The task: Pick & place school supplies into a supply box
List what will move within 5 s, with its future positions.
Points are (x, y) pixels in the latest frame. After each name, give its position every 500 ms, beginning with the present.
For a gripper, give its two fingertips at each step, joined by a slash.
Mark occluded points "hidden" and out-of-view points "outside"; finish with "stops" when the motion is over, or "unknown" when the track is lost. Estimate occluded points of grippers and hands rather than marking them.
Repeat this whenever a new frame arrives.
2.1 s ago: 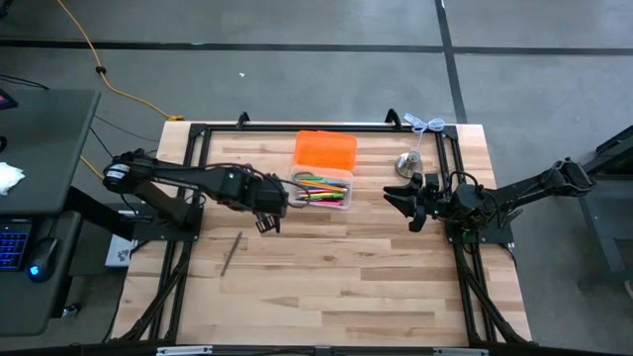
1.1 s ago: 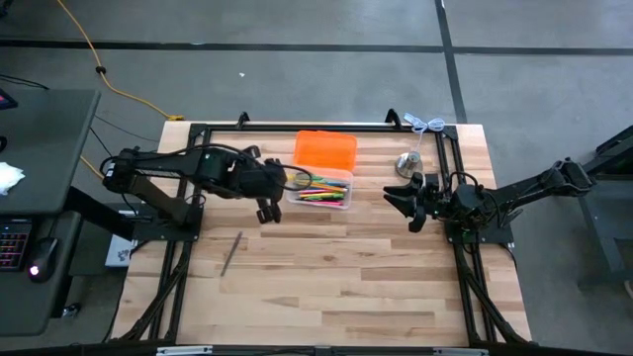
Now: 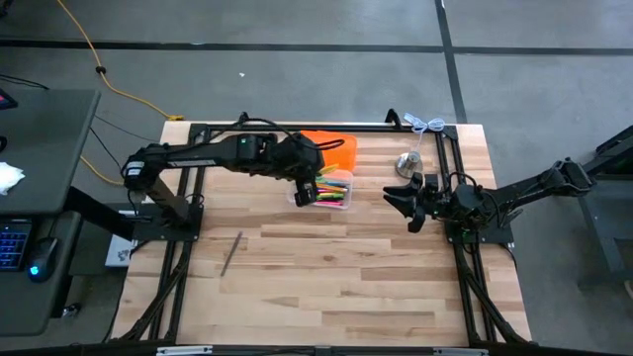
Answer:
yellow pencil: (315, 173) (319, 173) (322, 180) (322, 185) stops
robot's left gripper: (318, 169)/(319, 172) (323, 170)/(324, 173) (328, 175)/(328, 178) (328, 187)/(328, 190) (322, 186)/(322, 188) (323, 187)/(323, 190) (324, 190)/(324, 192) (325, 189)/(324, 194) (318, 185)/(317, 195) (311, 178)/(310, 187) (287, 177)/(288, 183)

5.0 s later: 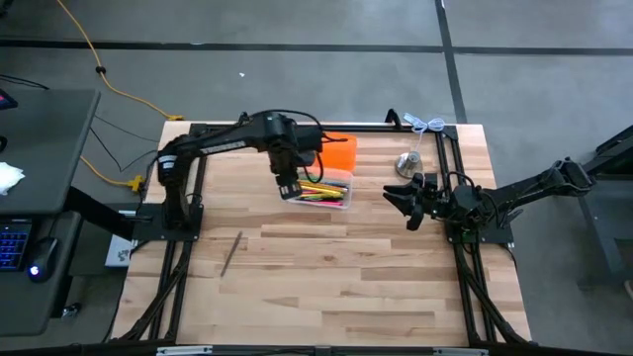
robot's left gripper: (287, 177)/(288, 183) (259, 189)/(261, 195) (223, 215)/(227, 219) (228, 234)/(233, 239) (227, 238)/(235, 246) (228, 239)/(239, 249) (227, 242)/(238, 252) (231, 245)/(241, 255) (230, 246)/(240, 256) (229, 245)/(239, 253) (231, 245)/(234, 248)
robot's right gripper: (381, 195)/(382, 189) (381, 195)/(382, 190) (381, 195)/(382, 190) (381, 195)/(382, 190) (380, 199)/(381, 193) (386, 196)/(387, 191) (398, 191)/(399, 185) stops

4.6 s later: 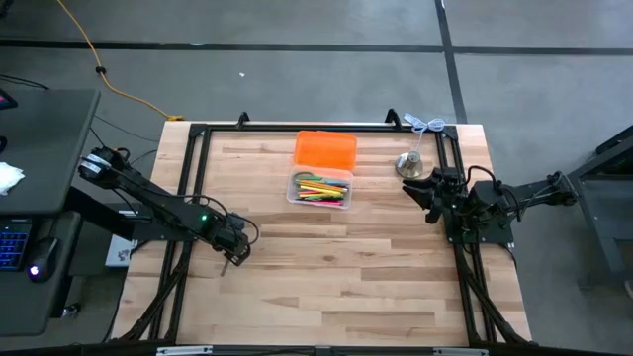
gray pencil: (231, 254) (230, 252) (229, 250) (230, 249) (228, 242) (236, 234) (244, 226) (263, 228) (273, 232) (271, 230) (266, 229)
robot's left gripper: (230, 245)/(238, 252) (231, 245)/(234, 247) (232, 245)/(233, 247) (235, 246)/(236, 247) (232, 236)/(234, 237) (229, 226)/(231, 228) (240, 223)/(241, 225) (268, 222)/(268, 224) (279, 230)/(278, 231) (274, 228)/(272, 229) (267, 226)/(264, 227)

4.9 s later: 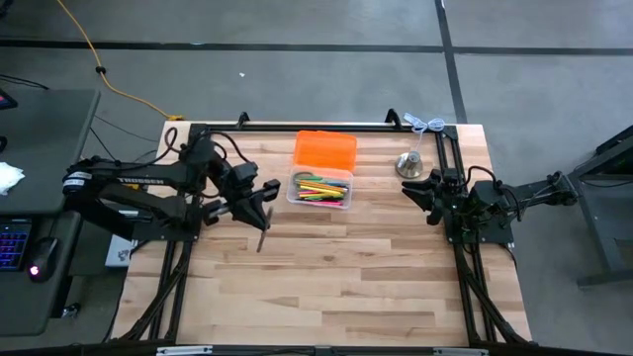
gray pencil: (265, 229) (272, 226) (278, 220) (285, 204) (297, 190) (306, 181) (316, 181) (321, 183) stops
robot's left gripper: (267, 226)/(265, 227) (282, 228)/(281, 230) (281, 217)/(281, 219) (286, 203)/(286, 206) (303, 188)/(303, 190) (307, 180)/(307, 182) (320, 179)/(320, 181) (318, 185)/(318, 186) (323, 183)/(321, 187) (322, 178)/(320, 187) (318, 165)/(318, 173)
robot's right gripper: (401, 190)/(401, 185) (401, 190)/(401, 185) (401, 190)/(401, 185) (400, 190)/(401, 185) (400, 190)/(401, 185) (400, 195)/(401, 189) (400, 196)/(401, 189) (400, 195)/(401, 188) (400, 195)/(400, 188) (399, 196)/(400, 189) (399, 207)/(398, 200)

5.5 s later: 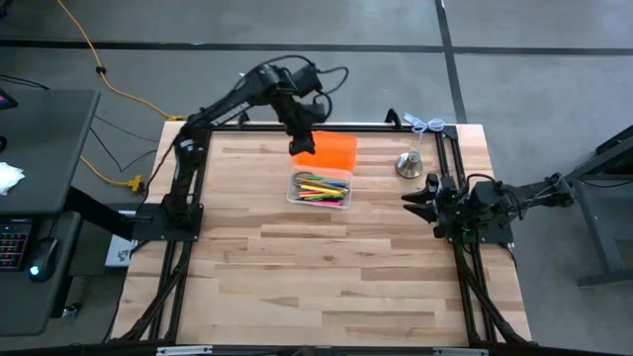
robot's left gripper: (313, 147)/(313, 155) (298, 132)/(297, 141) (273, 128)/(272, 139) (252, 142)/(251, 153) (224, 160)/(225, 170) (220, 177)/(220, 187) (224, 178)/(225, 186) (238, 175)/(238, 183) (242, 177)/(242, 185) (248, 185)/(247, 193) (249, 184)/(249, 192)
robot's right gripper: (402, 207)/(401, 200) (408, 205)/(407, 198) (409, 206)/(408, 199) (409, 206)/(408, 199) (410, 202)/(409, 195) (410, 200)/(409, 193) (411, 192)/(411, 185) (411, 193)/(410, 186) (402, 197)/(402, 190) stops

